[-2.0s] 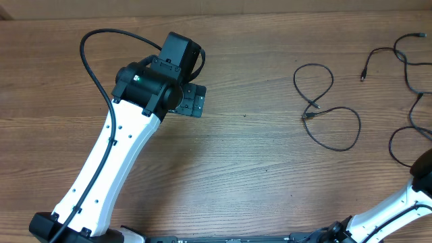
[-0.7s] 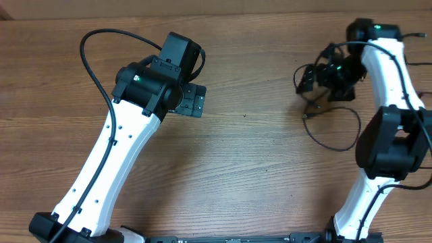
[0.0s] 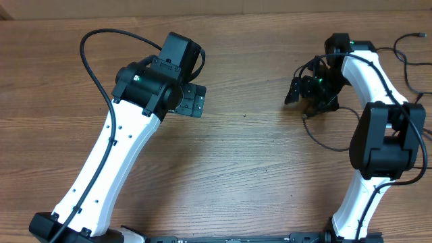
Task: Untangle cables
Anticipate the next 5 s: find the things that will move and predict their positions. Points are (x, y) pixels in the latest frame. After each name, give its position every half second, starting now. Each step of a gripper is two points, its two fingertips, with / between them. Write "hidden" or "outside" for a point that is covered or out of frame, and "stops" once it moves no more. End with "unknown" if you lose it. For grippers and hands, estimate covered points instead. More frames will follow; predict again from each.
short black USB cable: (325, 110) (325, 110) (324, 111) (322, 104) (329, 95) (374, 80) (420, 65) (404, 72) (410, 99) stops
robot's right gripper: (288, 102)/(314, 109) (287, 109)/(311, 115) (291, 107)/(302, 110) (297, 112)/(297, 112) (313, 50)/(313, 50) outside outside outside outside outside (405, 31)/outside

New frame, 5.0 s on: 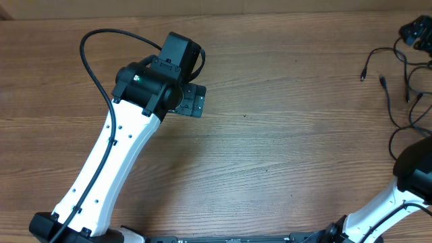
short black USB cable: (410, 99) (414, 106) (412, 112) stops
robot's left gripper: (154, 94)/(193, 101) (154, 94)/(193, 101) (154, 94)/(193, 101) (154, 94)/(193, 101) (154, 94)/(193, 101) (154, 94)/(193, 101) (154, 94)/(193, 101) (154, 94)/(193, 101) (154, 94)/(193, 101) (150, 97)/(189, 105) (147, 63)/(192, 67)
robot's right gripper: (405, 31)/outside outside outside (347, 52)/(373, 57) (270, 65)/(295, 56) (267, 66)/(292, 57) stops

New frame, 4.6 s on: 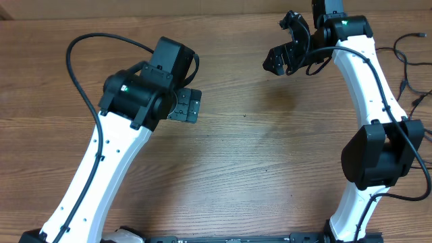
robot's left gripper: (149, 97)/(189, 105) (146, 52)/(193, 55) (128, 92)/(168, 94) (118, 127)/(155, 130) (120, 142)/(155, 143) stops
robot's right gripper: (267, 66)/(292, 57) (267, 66)/(292, 57) (267, 66)/(292, 57) (267, 66)/(292, 57) (267, 66)/(292, 57) (267, 66)/(292, 57) (267, 66)/(292, 57) (267, 66)/(292, 57) (269, 67)/(294, 57) (266, 75)/(290, 59) (270, 115)/(296, 92)

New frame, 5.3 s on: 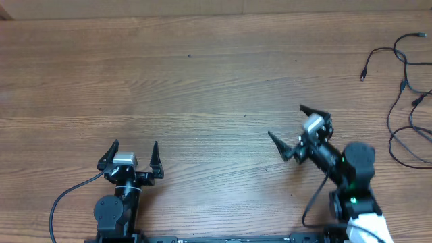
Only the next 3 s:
robot's right gripper: (272, 134)/(299, 109) (274, 154)/(302, 129) (274, 158)/(302, 134) (277, 159)/(307, 135) stops

